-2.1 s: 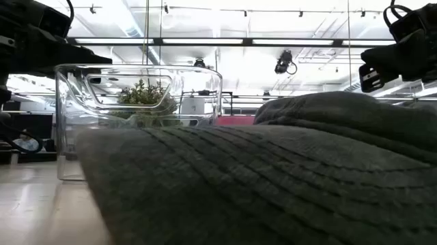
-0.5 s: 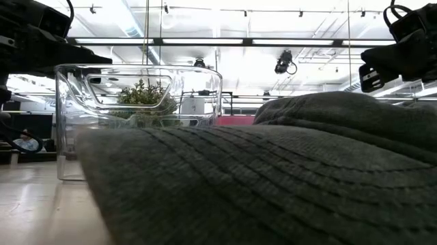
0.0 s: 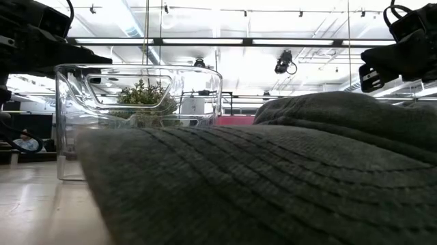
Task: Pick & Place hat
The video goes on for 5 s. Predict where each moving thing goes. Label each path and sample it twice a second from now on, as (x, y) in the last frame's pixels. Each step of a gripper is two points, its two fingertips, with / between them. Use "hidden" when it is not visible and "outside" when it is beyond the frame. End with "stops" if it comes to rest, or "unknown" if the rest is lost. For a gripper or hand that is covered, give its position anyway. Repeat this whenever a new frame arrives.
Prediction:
robot's right gripper: (365, 54)/(362, 56) (365, 54)/(362, 56) (365, 54)/(362, 56) (365, 54)/(362, 56) (365, 54)/(362, 56) (365, 54)/(362, 56) (365, 54)/(362, 56) (371, 4)/(368, 6) outside outside outside

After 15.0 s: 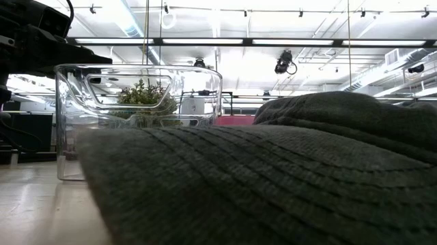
dark grey baseball cap: hidden hidden hidden hidden hidden (326, 72) (284, 83) (279, 99) (278, 100) hidden hidden
robot's right gripper: outside outside outside outside outside (348, 67)/(348, 67) (309, 79)/(309, 79) (307, 94)/(307, 94) (305, 94)/(302, 93) (306, 92)/(298, 93) (315, 104)/(309, 102)

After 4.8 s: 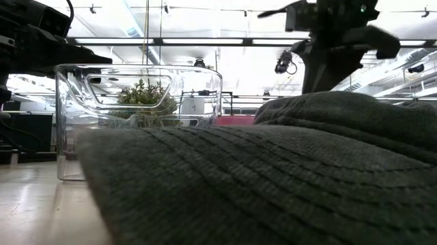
robot's right gripper: (311, 100)/(304, 99) (303, 115)/(300, 113) (310, 147)/(306, 146) (306, 136)/(303, 135) (296, 116)/(296, 115) (298, 116)/(300, 116) (305, 127)/(311, 127) (304, 142)/(312, 142) (307, 147)/(308, 147) (308, 117)/(308, 117) (313, 84)/(313, 84)

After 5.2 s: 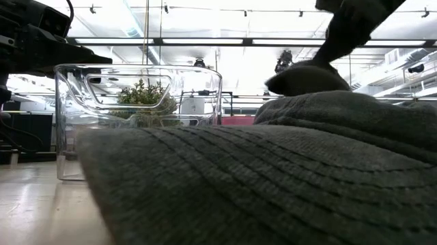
dark grey baseball cap: (311, 87) (302, 91) (292, 94) hidden hidden hidden hidden hidden hidden hidden hidden
robot's right gripper: (309, 67)/(309, 67) (295, 62)/(295, 62) (293, 73)/(292, 73) (289, 98)/(289, 98) (281, 138)/(281, 138) (281, 138)/(278, 138) (285, 105)/(282, 113) (298, 78)/(295, 93) (322, 19)/(315, 49) (319, 1)/(317, 41) (313, 50)/(316, 90)

